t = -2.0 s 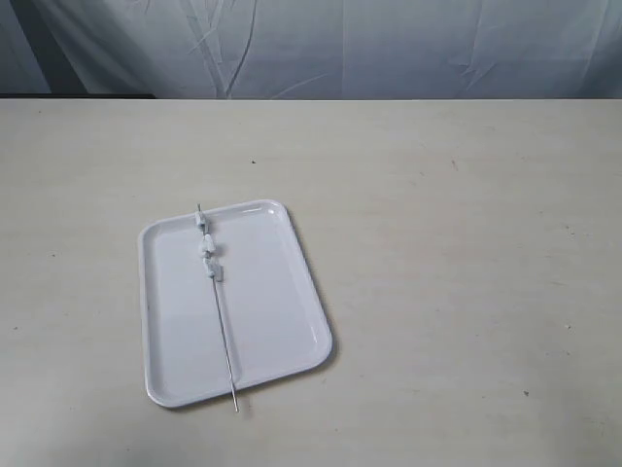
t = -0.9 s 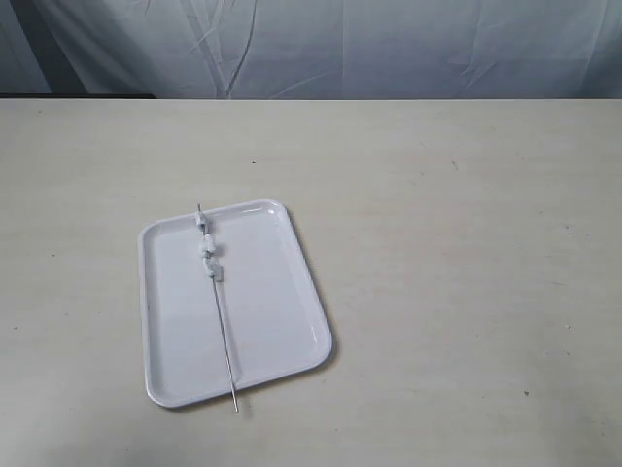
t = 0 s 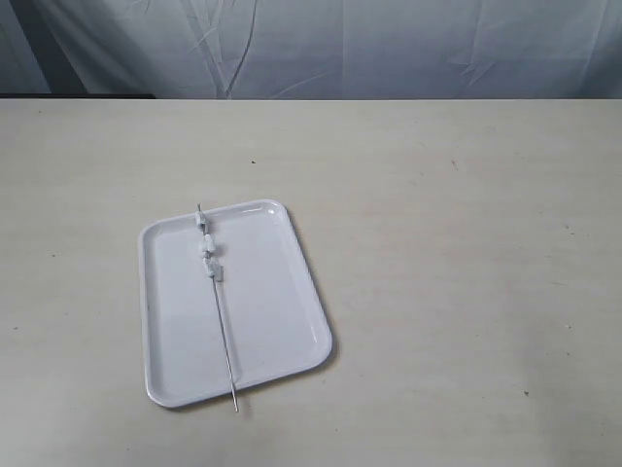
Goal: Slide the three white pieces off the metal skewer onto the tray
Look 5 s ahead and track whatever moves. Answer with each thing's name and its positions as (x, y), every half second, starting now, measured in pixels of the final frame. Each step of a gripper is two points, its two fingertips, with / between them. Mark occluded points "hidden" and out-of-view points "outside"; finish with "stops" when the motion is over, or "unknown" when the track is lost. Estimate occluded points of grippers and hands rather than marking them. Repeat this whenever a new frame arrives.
metal skewer: (218, 307) (218, 307) (218, 307) (218, 307) (218, 307) (218, 307) (218, 307) (218, 307) (218, 307) (212, 309) (205, 310)
robot's left gripper: outside outside outside (93, 187)/(123, 187) (134, 251)/(169, 243) (121, 235)/(158, 225) (120, 234)/(158, 223) (123, 234)/(160, 223) (125, 234)/(161, 223) stops
robot's right gripper: outside outside outside (483, 140)/(519, 149) (262, 246)/(295, 244) (212, 314)/(245, 300) (196, 347)/(230, 331) (196, 365)/(230, 348) (200, 361)/(233, 345) (197, 365)/(232, 351) (202, 370)/(231, 360)

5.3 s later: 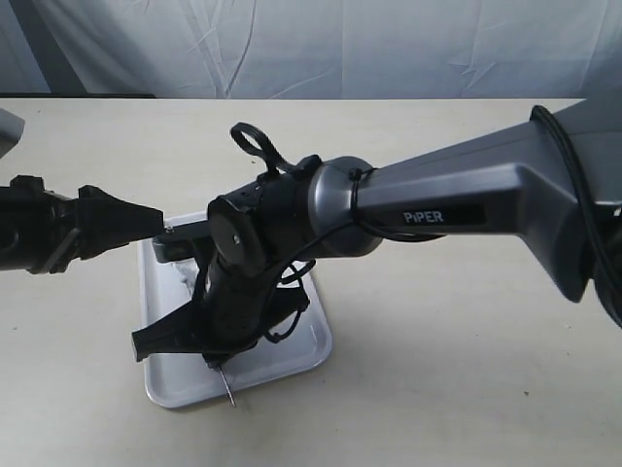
metal skewer: (201, 311) (251, 288) (269, 285) (264, 289) (260, 287) (258, 284) (260, 284) (265, 282) (268, 282) stops
small white piece: hidden (212, 185) (207, 183) (201, 181) (197, 178) (196, 177) (197, 177) (199, 179) (201, 180) (202, 181) (202, 187)
small white piece: (183, 266) (216, 227) (225, 214) (218, 213) (214, 210) (211, 206) (212, 206) (215, 207) (219, 209) (221, 210) (221, 215)
small white piece: (191, 282) (232, 252) (243, 240) (236, 239) (231, 235) (228, 233) (229, 233) (233, 233) (237, 233) stops
robot's left gripper: (131, 235)/(166, 224) (116, 220)/(150, 203) (157, 210)/(171, 171) (179, 210)/(193, 171) (178, 194)/(193, 156) (200, 199)/(218, 164) (200, 195)/(216, 162) (201, 191)/(214, 165) (201, 186)/(211, 167) (199, 185)/(205, 176) (198, 192)/(198, 192)
robot's right gripper: (206, 365)/(208, 364) (249, 326)/(250, 326) (301, 343)/(303, 342) (288, 356)/(290, 355) (282, 353)/(284, 352) (279, 350)/(281, 349) (283, 350)/(285, 349) (293, 348)/(295, 347) stops

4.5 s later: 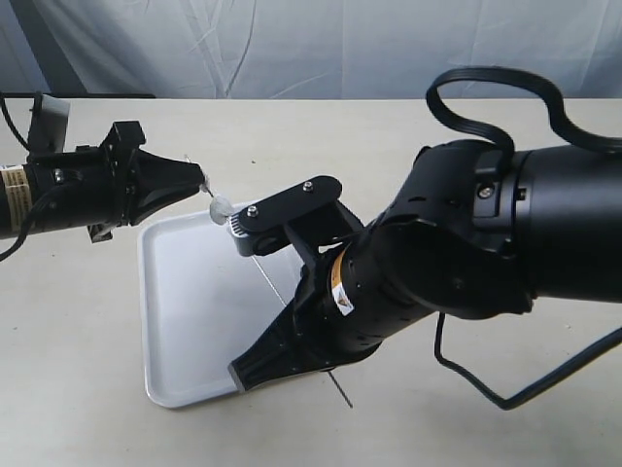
metal skewer: (269, 281) (271, 284) (272, 285) (262, 284) (252, 285) (247, 286) (245, 289) (233, 306) (242, 299) (256, 284) (258, 282)
small white piece: (202, 181) (202, 186) (202, 191) (197, 188) (188, 186) (185, 185) (182, 186) (164, 192) (171, 190) hidden hidden
small white piece: (221, 209) (221, 214) (222, 217) (212, 212) (201, 209) (196, 207) (194, 209) (181, 222) (188, 217) (206, 207) (210, 206)
small white piece: (239, 233) (239, 236) (239, 238) (230, 234) (220, 234) (216, 234) (214, 236) (199, 250) (207, 244) (223, 236) (226, 235)
robot's left gripper: (200, 185)/(205, 175) (198, 192)/(198, 191) (198, 195)/(207, 179) (195, 192)/(210, 167) (198, 186)/(210, 165) (200, 184)/(209, 168) (201, 182)/(208, 169) (201, 180)/(208, 167) (203, 178)/(208, 168) (209, 179)/(214, 170) (208, 179)/(213, 169)
robot's right gripper: (296, 350)/(298, 349) (296, 350)/(298, 349) (300, 348)/(302, 347) (279, 349)/(281, 348) (271, 353)/(273, 352) (271, 352)/(273, 351) (271, 354)/(273, 353) (257, 377)/(259, 376) (268, 369)/(270, 368) (287, 357)/(289, 356) (290, 357)/(292, 355)

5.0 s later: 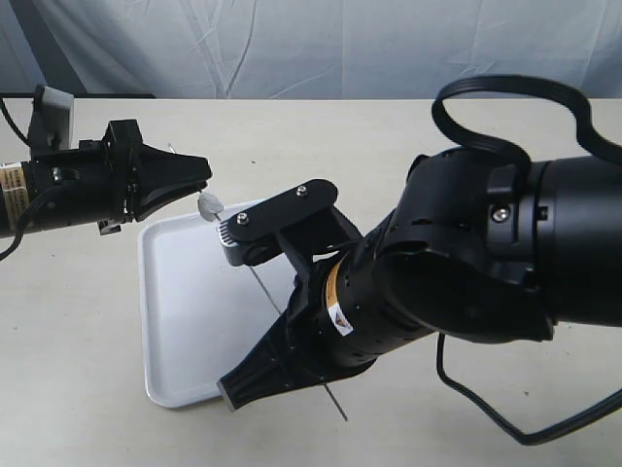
metal skewer: (259, 282) (255, 285) (264, 312) (275, 343) (269, 310) (269, 309) (267, 308) (266, 307) (250, 291) (230, 266) (238, 258)
small white piece: (210, 206) (209, 206) (222, 237) (239, 276) (233, 237) (233, 237) (232, 235) (230, 233) (213, 208) (195, 170) (208, 165)
small white piece: (226, 235) (225, 237) (239, 269) (258, 309) (253, 276) (253, 276) (252, 275) (249, 273) (234, 250) (214, 215) (223, 207)
robot's left gripper: (208, 179)/(213, 169) (209, 177)/(212, 170) (209, 162)/(211, 156) (183, 184)/(187, 179) (188, 246)/(194, 243) (213, 284)/(229, 276) (208, 287)/(238, 270) (204, 287)/(236, 276) (197, 188)/(209, 160) (170, 184)/(180, 154) (166, 160)/(176, 130)
robot's right gripper: (290, 357)/(292, 355) (287, 361)/(289, 360) (289, 408)/(291, 407) (308, 451)/(310, 450) (305, 426)/(307, 425) (305, 426)/(307, 425) (304, 426)/(306, 424) (300, 423)/(302, 422) (285, 412)/(287, 411) (253, 349)/(256, 348) (269, 342)/(271, 341)

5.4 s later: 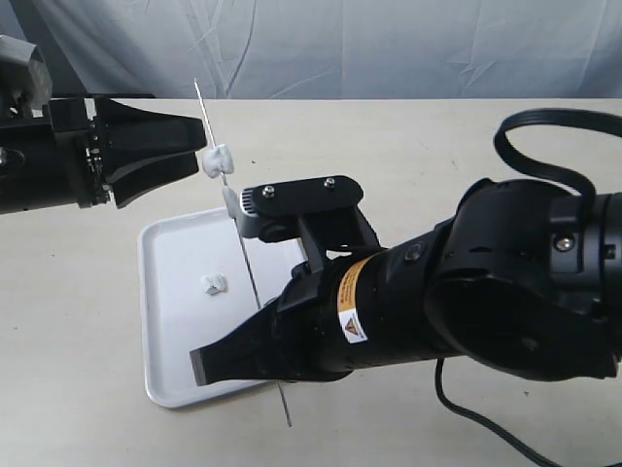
metal skewer: (244, 252) (239, 247) (235, 243) (235, 244) (239, 247) (240, 248) (239, 248) (236, 291) (248, 311) (240, 290) (236, 281)
small white piece: (218, 161) (215, 158) (213, 156) (212, 158) (214, 160) (215, 161) (217, 161) (197, 137) (162, 149) (178, 244) hidden
small white piece: (230, 200) (227, 197) (223, 194) (224, 195) (226, 199) (227, 200) (227, 201) (226, 251) (236, 271) (231, 248) (228, 238)
robot's left gripper: (205, 163)/(216, 134) (211, 165)/(228, 139) (217, 167)/(237, 142) (227, 160)/(245, 139) (230, 156)/(241, 144) (233, 153)/(238, 147) (232, 150)/(237, 145) (211, 125)/(216, 119) (171, 117)/(176, 111) (177, 244)/(184, 242) (213, 285)/(234, 278)
robot's right gripper: (255, 349)/(257, 348) (254, 349)/(256, 349) (245, 341)/(247, 340) (245, 341)/(247, 340) (250, 346)/(252, 345) (252, 347)/(254, 347) (250, 355)/(252, 354) (248, 408)/(250, 407) (271, 431)/(273, 430) (252, 404)/(254, 403) (250, 400)/(252, 399)

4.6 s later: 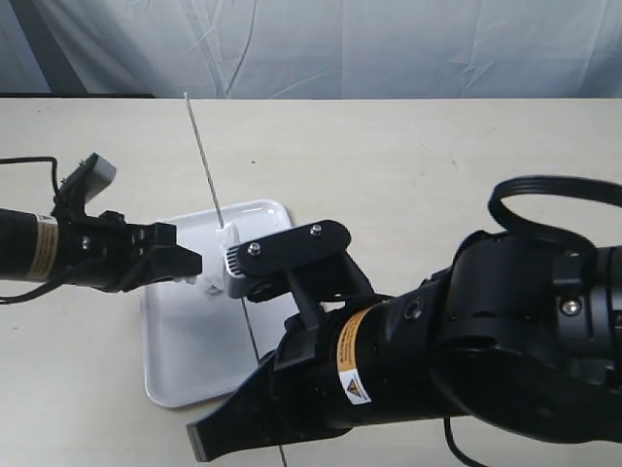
metal skewer: (237, 282) (236, 279) (237, 255) (237, 231) (237, 210) (239, 219) (240, 228) (238, 232) (236, 237) (224, 247) (225, 246)
small white piece: (186, 275) hidden hidden hidden (233, 288) stops
small white piece: (228, 239) (228, 236) (229, 213) (231, 190) (232, 168) hidden hidden hidden hidden hidden hidden
robot's left gripper: (195, 270)/(202, 267) (213, 273)/(233, 263) (189, 221)/(198, 204) (244, 199)/(258, 184) (237, 189)/(253, 174) (240, 170)/(255, 152) (238, 192)/(258, 179) (244, 191)/(254, 185) (246, 189)/(254, 184) (250, 197)/(259, 192) (251, 207)/(255, 206)
robot's right gripper: (251, 401)/(253, 400) (250, 400)/(253, 399) (254, 359)/(256, 358) (249, 330)/(251, 329) (241, 320)/(243, 319) (245, 335)/(247, 334) (245, 337)/(247, 337) (245, 337)/(247, 336) (241, 348)/(243, 347) (235, 356)/(237, 355) (239, 353)/(241, 353)

